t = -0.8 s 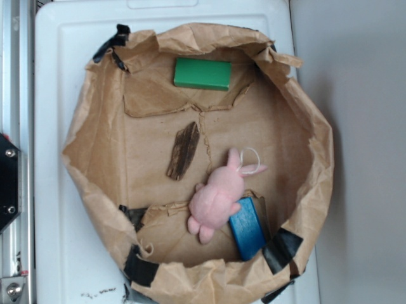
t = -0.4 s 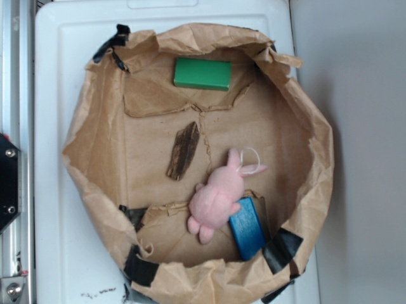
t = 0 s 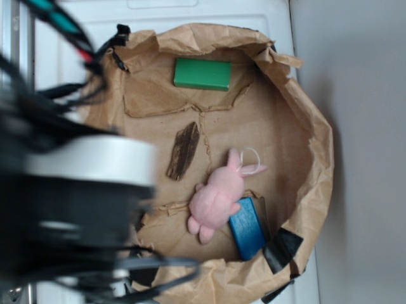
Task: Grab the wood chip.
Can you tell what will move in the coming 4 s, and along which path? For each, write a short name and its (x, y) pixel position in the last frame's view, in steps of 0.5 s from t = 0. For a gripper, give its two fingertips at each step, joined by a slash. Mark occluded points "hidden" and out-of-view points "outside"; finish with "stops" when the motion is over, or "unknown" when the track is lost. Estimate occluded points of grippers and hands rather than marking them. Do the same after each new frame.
brown wood chip: (183, 151) hidden (183, 151) (183, 151) (183, 151) (183, 151) (183, 151) (182, 151) (179, 158)
black robot gripper: (67, 295)/(54, 212) (165, 239)/(147, 165) (205, 198)/(172, 136) (219, 175)/(179, 122) (226, 165)/(185, 117) (216, 160)/(173, 116) (208, 159)/(165, 116) (206, 159)/(166, 120) (206, 163)/(166, 130)

